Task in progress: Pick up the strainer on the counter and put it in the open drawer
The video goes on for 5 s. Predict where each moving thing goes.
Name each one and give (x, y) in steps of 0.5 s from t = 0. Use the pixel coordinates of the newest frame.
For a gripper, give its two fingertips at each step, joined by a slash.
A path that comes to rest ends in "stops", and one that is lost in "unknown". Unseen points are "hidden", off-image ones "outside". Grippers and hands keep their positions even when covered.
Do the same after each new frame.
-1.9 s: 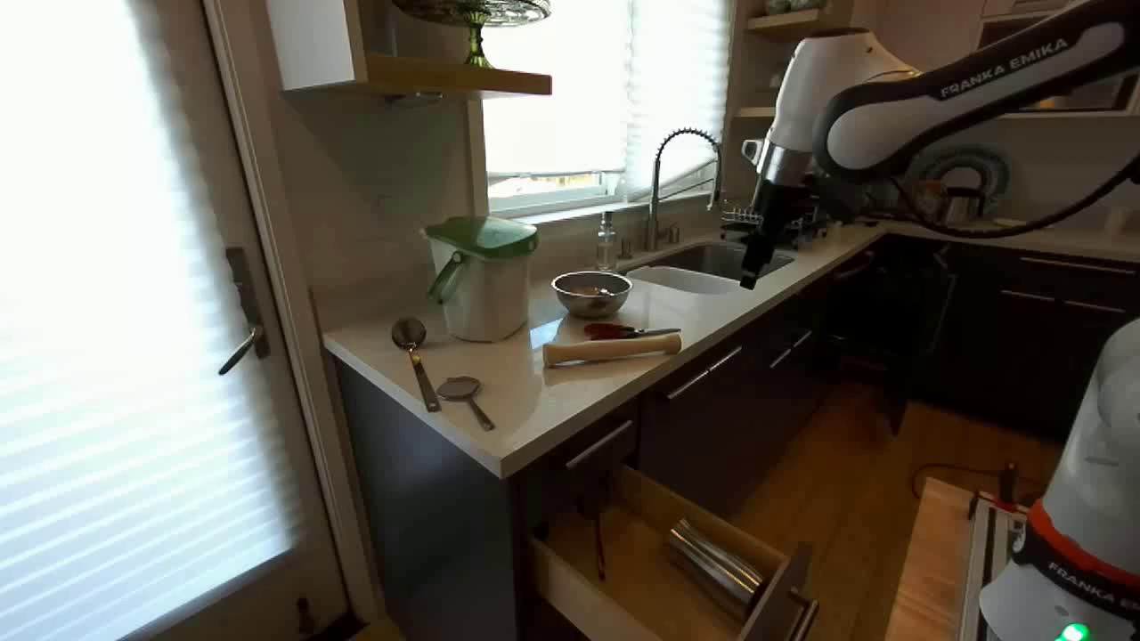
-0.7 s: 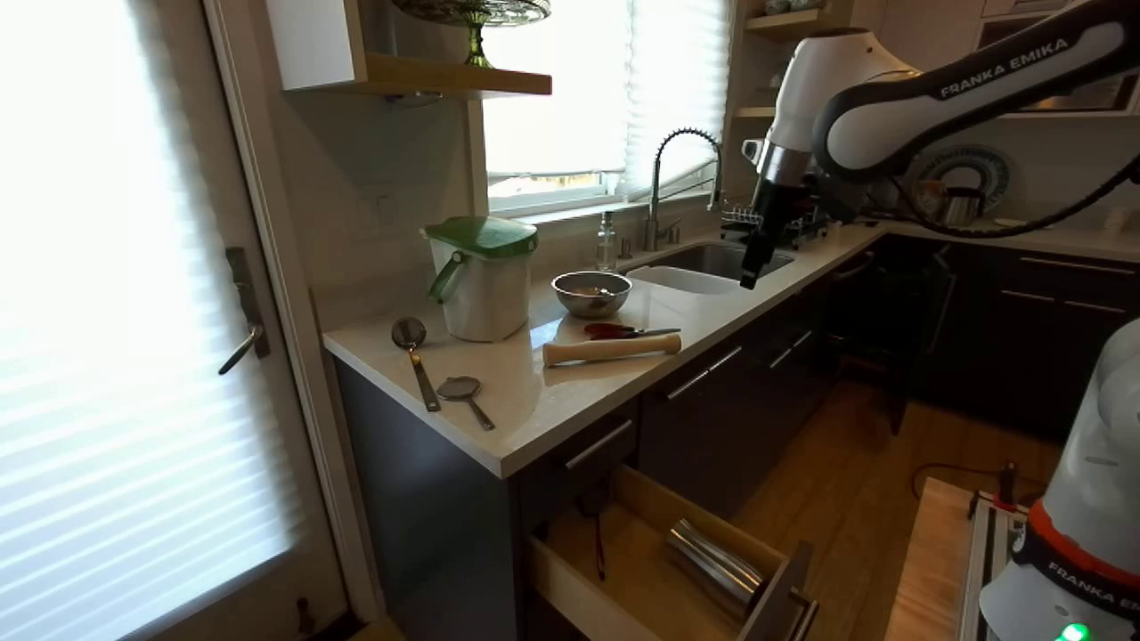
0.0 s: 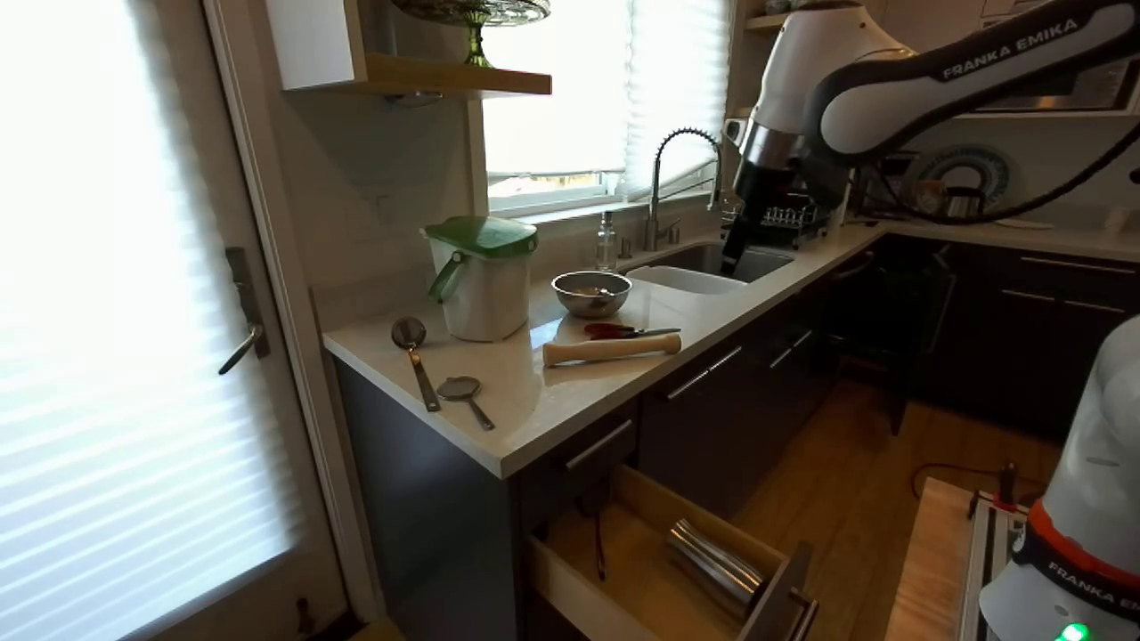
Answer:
gripper: (740, 246)/(727, 272) (660, 250)/(640, 271) (595, 274)/(560, 287) (585, 271)/(548, 281) (554, 314)/(507, 318) (533, 356)/(479, 360) (514, 373)/(460, 381) (502, 387)/(450, 397) (487, 397)/(461, 403) (484, 399)/(465, 404) (482, 403)/(476, 405)

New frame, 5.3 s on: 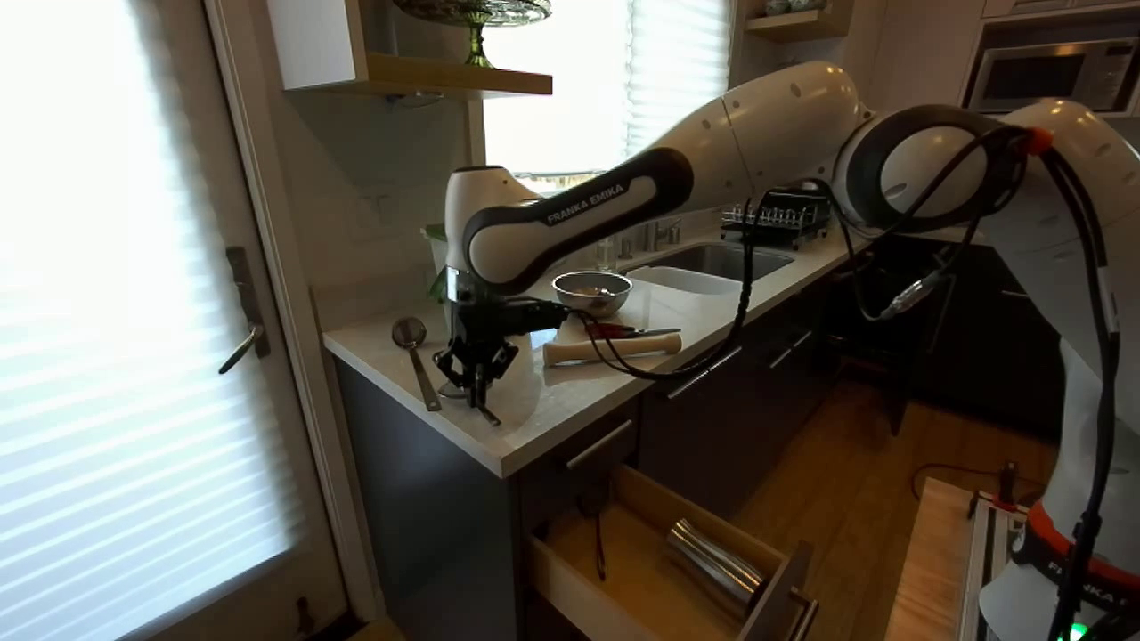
small metal mesh strainer: (467, 397) (510, 410) (553, 423) (595, 436) (625, 459) (655, 481) (651, 503) (643, 525) (636, 547) stops
gripper: (481, 401)/(475, 403) (499, 400)/(493, 401) (549, 422)/(544, 424) (613, 442)/(609, 445) (666, 458)/(664, 460) (677, 488)/(674, 490) (670, 489)/(667, 491) (652, 524)/(649, 526) (652, 551)/(649, 553) (634, 561)/(631, 562) (632, 547)/(627, 547)

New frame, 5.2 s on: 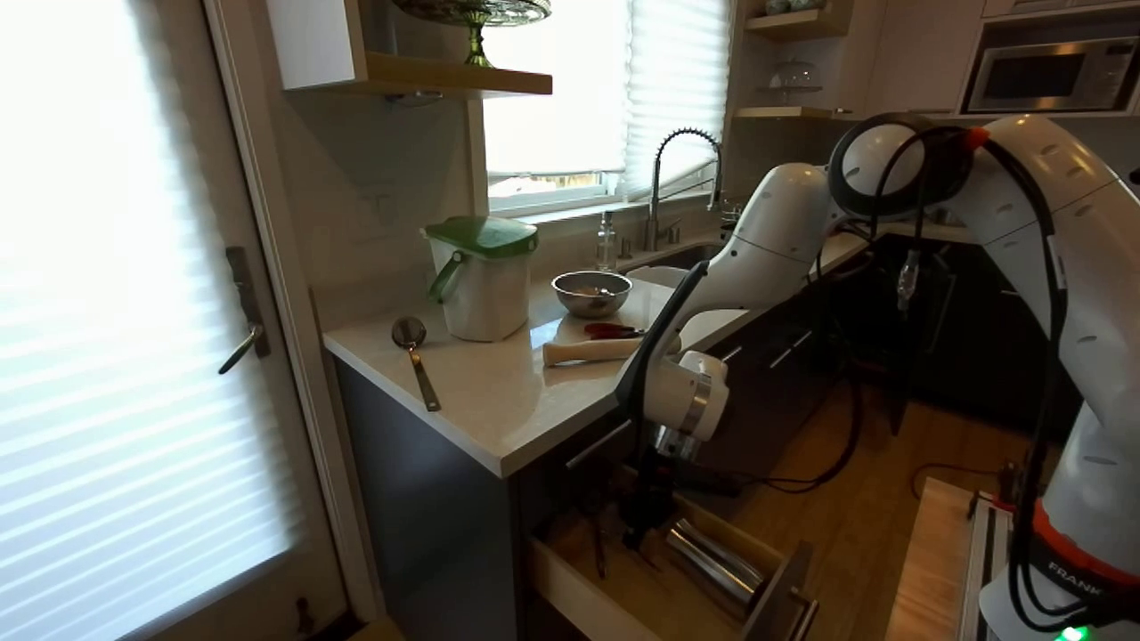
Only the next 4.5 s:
small metal mesh strainer: (634, 550) (647, 559) (659, 569) (662, 571) (664, 572) (670, 576) (678, 582) (687, 587) stops
wooden drawer with dark front: (670, 566) (675, 569) (680, 571) (682, 573) (682, 573) (687, 576) (692, 578) stops
gripper: (633, 545)/(628, 545) (644, 549)/(632, 548) (667, 550)/(639, 555) (689, 553)/(661, 562) (734, 581)/(705, 593) (767, 601)/(738, 614) (807, 621)/(777, 635) (827, 625)/(798, 638) (793, 593)/(764, 602) (740, 532)/(713, 532)

